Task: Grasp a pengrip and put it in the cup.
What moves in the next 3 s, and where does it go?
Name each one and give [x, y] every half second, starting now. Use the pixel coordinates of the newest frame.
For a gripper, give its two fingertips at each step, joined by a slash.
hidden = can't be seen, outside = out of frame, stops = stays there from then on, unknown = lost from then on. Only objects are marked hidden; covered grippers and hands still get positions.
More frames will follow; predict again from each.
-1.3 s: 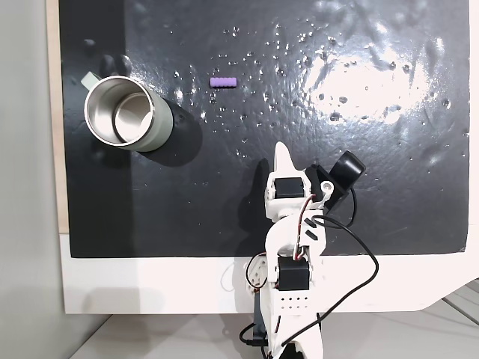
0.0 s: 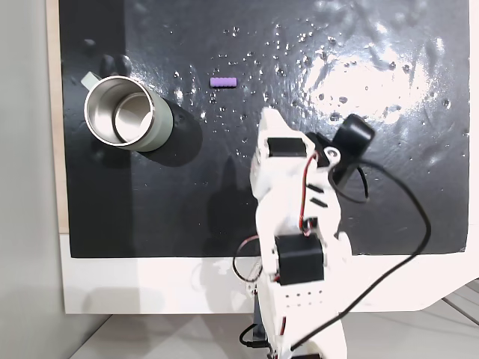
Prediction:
gripper: [267, 113]/[268, 108] [249, 82]/[254, 59] [235, 73]/[238, 48] [222, 94]/[223, 73] [227, 96]/[227, 93] [227, 73]/[227, 72] [158, 83]/[158, 82]

